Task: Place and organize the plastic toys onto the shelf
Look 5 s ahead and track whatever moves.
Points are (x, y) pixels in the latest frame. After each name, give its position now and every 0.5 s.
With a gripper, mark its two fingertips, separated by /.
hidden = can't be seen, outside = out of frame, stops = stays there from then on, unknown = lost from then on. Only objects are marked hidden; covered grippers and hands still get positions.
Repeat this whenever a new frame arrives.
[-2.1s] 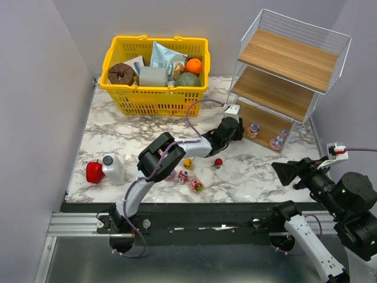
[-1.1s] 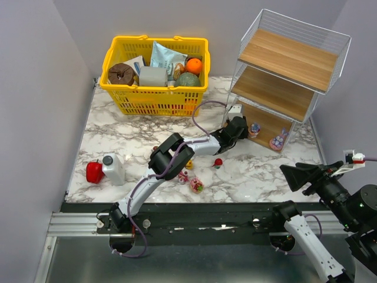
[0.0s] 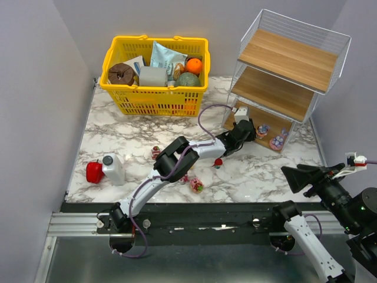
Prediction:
round purple toy on pink base: hidden hidden (168, 174) (168, 174) (168, 174) (169, 174) (171, 174) (175, 168) (190, 151) (230, 134) hidden
robot's left gripper: (249, 130)/(254, 130) (238, 132)/(245, 132) (210, 131)/(228, 133) (164, 153)/(184, 152) (154, 167)/(169, 166) (160, 169)/(171, 168) (164, 169)/(169, 169) (166, 167)/(166, 167) (184, 145)/(184, 145) (222, 125)/(222, 125) (230, 130)/(230, 130)
robot's right gripper: (283, 166)/(297, 164) (283, 166)/(297, 165) (273, 168)/(288, 167) (268, 169)/(286, 166) (265, 168)/(282, 165) (265, 168)/(282, 165) (266, 167)/(284, 165) (267, 167)/(284, 165) (267, 167)/(285, 165) (269, 168)/(287, 166) (272, 168)/(290, 167)

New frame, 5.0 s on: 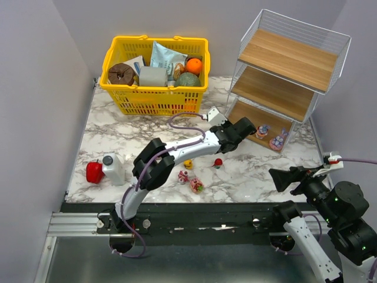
robot's left gripper: (230, 129)/(230, 129) (231, 125)/(231, 125) (232, 122)/(232, 122) (232, 123)/(236, 118) (233, 122)/(239, 115) (230, 123)/(237, 115) (213, 126)/(232, 118) (175, 143)/(197, 140) (163, 149)/(185, 150) (147, 156)/(168, 159) (146, 163)/(165, 168)
robot's right gripper: (272, 168)/(290, 167) (274, 170)/(292, 169) (275, 171)/(294, 169) (275, 171)/(294, 170) (276, 172)/(295, 171) (282, 172)/(303, 172) (263, 168)/(281, 168) (241, 156)/(256, 158) (220, 157)/(238, 155) (214, 156)/(231, 153) (210, 160)/(224, 157)

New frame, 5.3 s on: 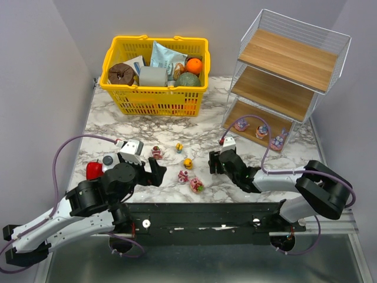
robot's right gripper: (209, 162)/(222, 158) (213, 162)/(221, 161) (219, 143)/(228, 144) (254, 130)/(263, 134) (281, 115)/(289, 120) (290, 104)/(298, 109) (290, 104)/(298, 109) (294, 105)/(302, 110) (296, 104)/(304, 110) (295, 103)/(305, 111) (290, 101)/(305, 112)

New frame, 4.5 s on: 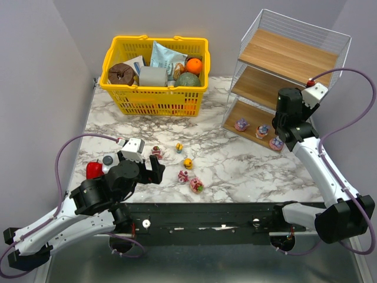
robot's right gripper: (295, 103)/(305, 111) (290, 101)/(305, 112) (285, 105)/(304, 116) (278, 112)/(299, 121) (238, 144)/(255, 143) (199, 164)/(214, 161) (176, 157)/(192, 155) (181, 163)/(194, 161) (182, 163)/(193, 162) (185, 159)/(193, 158) (216, 125)/(225, 126)

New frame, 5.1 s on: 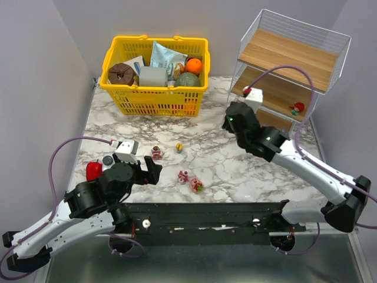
robot's right gripper: (227, 117)/(236, 119) (255, 103)/(265, 104) (261, 100)/(271, 101) (263, 100)/(273, 101) (265, 97)/(274, 98) (268, 95)/(277, 97) (271, 95)/(281, 96) (272, 94)/(282, 96) (270, 94)/(284, 96) (267, 95)/(285, 97) (262, 100)/(281, 102)

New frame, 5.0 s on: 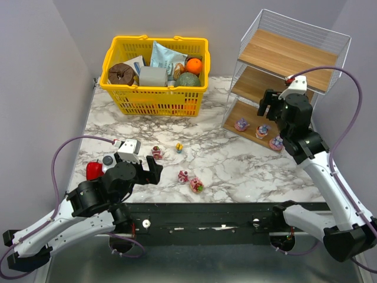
small yellow and blue figurine: (179, 147) (179, 147) (179, 147) (179, 147) (179, 147) (178, 147) (178, 146) (177, 146) (185, 132) hidden hidden
robot's right gripper: (262, 100)/(281, 102) (209, 127)/(225, 121) (185, 150)/(193, 137) (177, 150)/(183, 137) (177, 154)/(181, 143) (176, 153)/(181, 144) (175, 148)/(178, 142) (174, 148)/(176, 145) (195, 121)/(199, 119) (238, 108)/(243, 108) (251, 96)/(256, 96)

